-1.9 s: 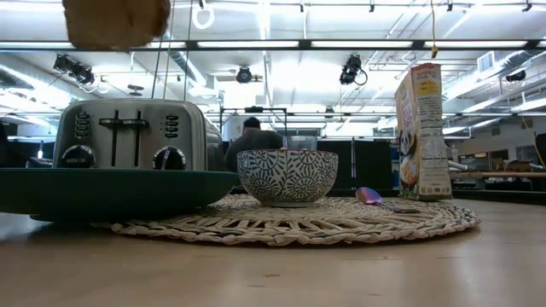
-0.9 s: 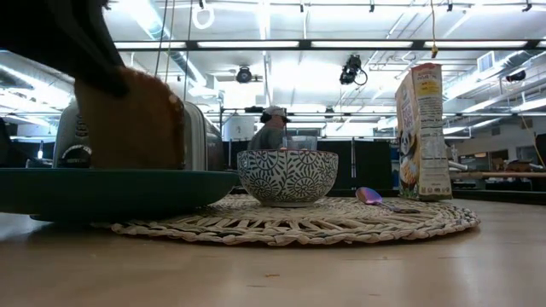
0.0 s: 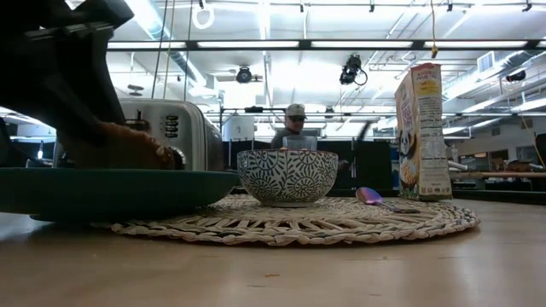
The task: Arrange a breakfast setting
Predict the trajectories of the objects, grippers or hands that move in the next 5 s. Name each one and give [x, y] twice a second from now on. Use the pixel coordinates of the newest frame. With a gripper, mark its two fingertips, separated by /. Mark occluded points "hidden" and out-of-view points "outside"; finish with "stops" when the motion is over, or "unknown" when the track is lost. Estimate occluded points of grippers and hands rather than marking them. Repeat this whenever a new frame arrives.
robot's left gripper: [122, 133]/[106, 145] [129, 128]/[104, 145] [130, 65]/[93, 73] outside outside outside outside outside outside outside outside
robot's right gripper: outside outside outside outside outside outside outside outside outside outside [245, 17]/[246, 19]

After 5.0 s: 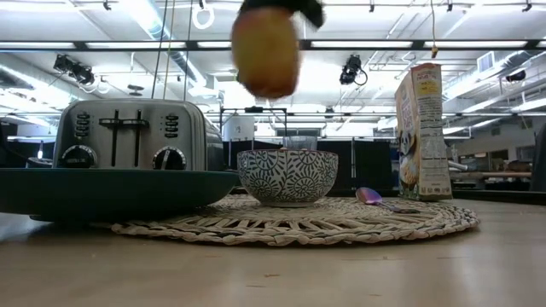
red and yellow apple: [266, 53] [245, 108] [228, 156] [224, 171] stops
robot's right gripper: [245, 17]/[246, 19] [225, 90]/[226, 91] [215, 132]/[217, 133] [212, 143]/[213, 143] [210, 144]/[214, 145] [207, 133]/[218, 138] [210, 76]/[220, 84] [209, 63]/[220, 69] [221, 15]/[235, 28] [225, 19]/[239, 31] [224, 20]/[238, 32]

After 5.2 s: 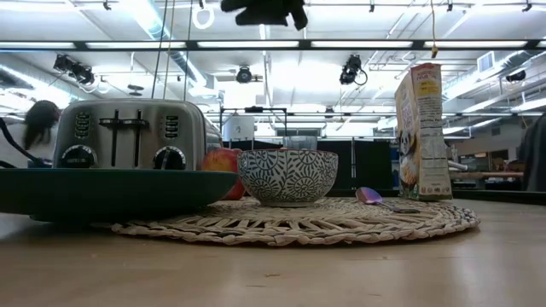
red faceted cup: hidden hidden [7, 21] [27, 31] [51, 27] [47, 28] [44, 30] [45, 31] [63, 21] [137, 6] [243, 34]
robot's right gripper: [221, 12]/[236, 25] outside/[192, 5] outside/[64, 30] outside/[48, 43] outside/[46, 45] outside/[38, 47] outside/[45, 79] outside/[47, 68] outside/[61, 52] outside/[114, 6] [229, 37]/[248, 63]

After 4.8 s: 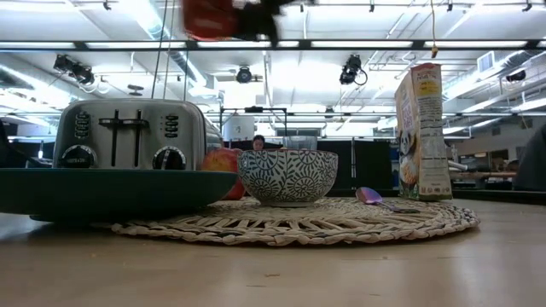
red faceted cup: [210, 5] [292, 78] [305, 115] [303, 146] [303, 148] [303, 149] [302, 149] [305, 150] stops
robot's right gripper: outside/[195, 25] [272, 107]/[286, 121] [290, 143]/[297, 152] [289, 174]/[297, 181] [291, 179]/[297, 184] [293, 186]/[299, 189] [294, 188]/[299, 194] [310, 179]/[314, 184] [332, 161]/[332, 168] [355, 88]/[351, 114] outside

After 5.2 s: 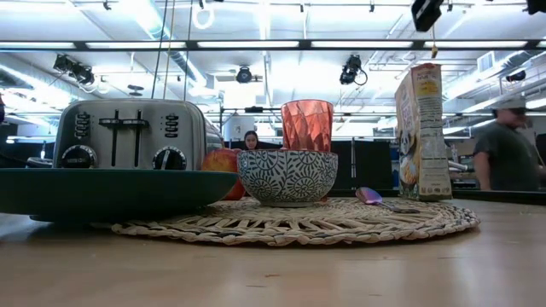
robot's left gripper: outside outside outside [166, 11]/[166, 10] [142, 63]/[141, 62] [142, 76]/[142, 76] stops
robot's right gripper: outside outside outside outside [428, 65]/[423, 70] stops

